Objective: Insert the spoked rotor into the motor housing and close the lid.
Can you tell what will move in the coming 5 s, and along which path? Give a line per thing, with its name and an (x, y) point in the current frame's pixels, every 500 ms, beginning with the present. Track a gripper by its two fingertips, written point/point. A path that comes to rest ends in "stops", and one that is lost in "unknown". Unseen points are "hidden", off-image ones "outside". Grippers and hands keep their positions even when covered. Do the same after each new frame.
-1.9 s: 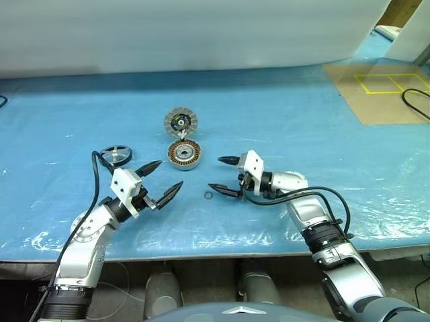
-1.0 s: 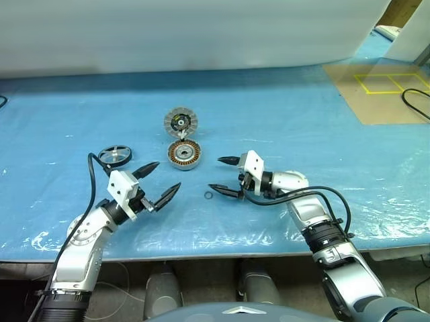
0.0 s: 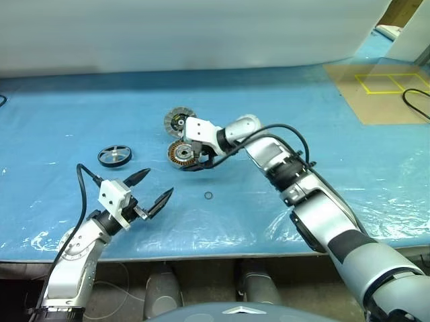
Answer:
motor housing with copper coils: (184, 154) (184, 154) (184, 155) (175, 177) (171, 185) (168, 193) (166, 200) stops
round gray lid with circuit board: (181, 122) (181, 122) (181, 122) (171, 142) (158, 153) (146, 165) (137, 173) (139, 173) stops
spoked rotor with black rim: (115, 156) (115, 156) (114, 156) (109, 159) stops
left gripper: (150, 168)/(174, 187) (146, 172)/(171, 190) (144, 172)/(170, 188) (133, 176)/(160, 192) (135, 175)/(162, 192) (137, 173)/(164, 191) (138, 172)/(166, 191) (143, 177)/(169, 197) (141, 182)/(166, 203) stops
right gripper: (183, 143)/(180, 168) (183, 150)/(187, 176) (183, 154)/(185, 169) (175, 174)/(177, 191) (171, 176)/(174, 196) (167, 178)/(170, 201) (164, 176)/(169, 202) (181, 154)/(181, 180) (196, 162)/(193, 188) (198, 177)/(196, 201) (199, 187)/(199, 207)

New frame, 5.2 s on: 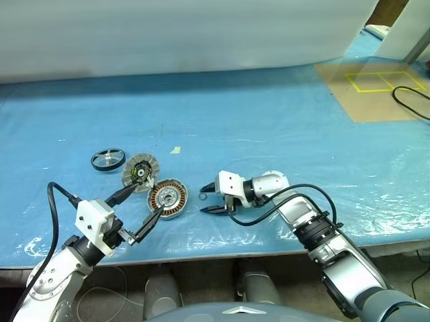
small dark ring washer: (203, 196) (204, 199) (204, 199) (204, 199) (201, 195) (188, 181) (169, 189) (163, 199) stops
left gripper: (138, 184)/(165, 205) (137, 185)/(164, 205) (136, 186)/(163, 206) (135, 187)/(163, 207) (132, 190)/(160, 210) (119, 203)/(148, 221) (119, 202)/(148, 220) (120, 201)/(150, 219) (127, 206)/(156, 222) (132, 210)/(161, 225) (132, 208)/(161, 223)
right gripper: (200, 191)/(200, 210) (200, 192)/(200, 206) (201, 190)/(201, 206) (203, 192)/(203, 207) (201, 191)/(200, 201) (188, 176)/(187, 187) (168, 183)/(170, 194) (163, 193)/(164, 203) stops

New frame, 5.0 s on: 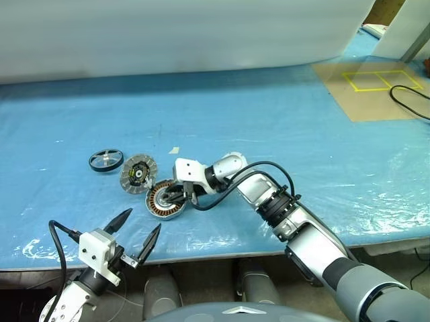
right gripper: (165, 191)/(165, 201) (166, 190)/(167, 200) (166, 191)/(167, 201) (165, 191)/(166, 201) (166, 191)/(167, 201) (166, 191)/(167, 201) (165, 188)/(167, 203) (160, 180)/(162, 198) (157, 179)/(159, 192) (159, 187)/(160, 195) (160, 195)/(162, 198)

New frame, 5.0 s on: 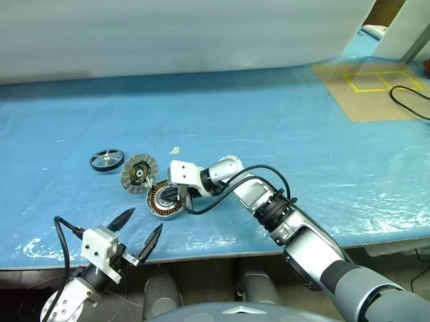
round gray lid with circuit board: (138, 174) (138, 174) (138, 174) (138, 174) (138, 174) (138, 174) (139, 173) (141, 172) (143, 172) (146, 171) (148, 171)
spoked rotor with black rim: (106, 160) (106, 160) (106, 160) (106, 160) (106, 160) (106, 160) (107, 160) (109, 159) (112, 158) (114, 156) (116, 156)
left gripper: (135, 207)/(163, 223) (136, 205)/(163, 221) (136, 207)/(163, 221) (136, 207)/(163, 222) (127, 199)/(154, 215) (113, 187)/(141, 205) (98, 166)/(129, 186) (93, 147)/(124, 168) (97, 145)/(120, 165) (101, 143)/(115, 163) (104, 142)/(116, 160)
right gripper: (161, 195)/(162, 199) (161, 193)/(163, 197) (161, 197)/(163, 201) (159, 199)/(160, 203) (163, 191)/(164, 194) (166, 187)/(167, 190) (157, 203)/(159, 206) (159, 200)/(160, 203) (166, 189)/(167, 192) (174, 178)/(174, 182) (178, 172)/(178, 176)

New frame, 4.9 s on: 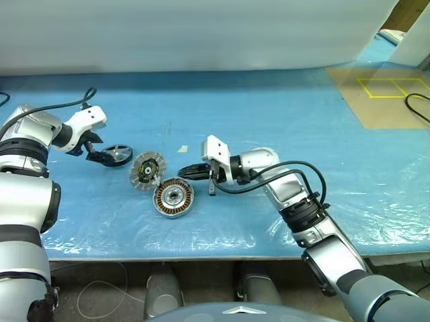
spoked rotor with black rim: (116, 156) (117, 156) (117, 156) (118, 158) (120, 159) (123, 160) (122, 162) (122, 163) (122, 163) (120, 164) (119, 158)
left gripper: (103, 142)/(115, 160) (107, 142)/(119, 159) (113, 147)/(123, 161) (116, 150)/(123, 161) (118, 151)/(124, 161) (120, 152)/(126, 161) (117, 152)/(125, 163) (118, 155)/(124, 164) (118, 155)/(124, 164) (123, 160)/(128, 168) (122, 154)/(125, 161)
right gripper: (177, 172)/(178, 175) (179, 175)/(179, 178) (179, 174)/(179, 177) (179, 173)/(179, 176) (178, 173)/(178, 177) (176, 176)/(176, 179) (174, 178)/(175, 182) (173, 180)/(174, 184) (173, 180)/(174, 184) (173, 180)/(174, 184) (176, 177)/(177, 180)

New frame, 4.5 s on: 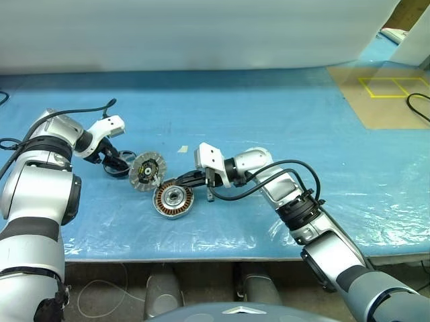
round gray lid with circuit board: (148, 171) (148, 172) (147, 172) (147, 172) (146, 172) (145, 171) (145, 171) (143, 172) (142, 172) (139, 175) (143, 172)
spoked rotor with black rim: (120, 164) (119, 158) (118, 152) (123, 148) (142, 167) (160, 185) (165, 193) (161, 195) (162, 195) (161, 197) (171, 191)
left gripper: (123, 160)/(128, 168) (122, 154)/(125, 161) (120, 147)/(122, 154) (123, 143)/(125, 152) (140, 161)/(144, 171) (157, 179)/(162, 190) (160, 186)/(167, 198) (155, 190)/(163, 201) (156, 189)/(164, 200) (155, 191)/(163, 203) (155, 187)/(168, 208)
right gripper: (173, 180)/(174, 184) (176, 177)/(177, 180) (179, 174)/(180, 177) (184, 172)/(184, 175) (189, 174)/(189, 177) (195, 177)/(195, 180) (198, 179)/(198, 183) (201, 183)/(201, 187) stops

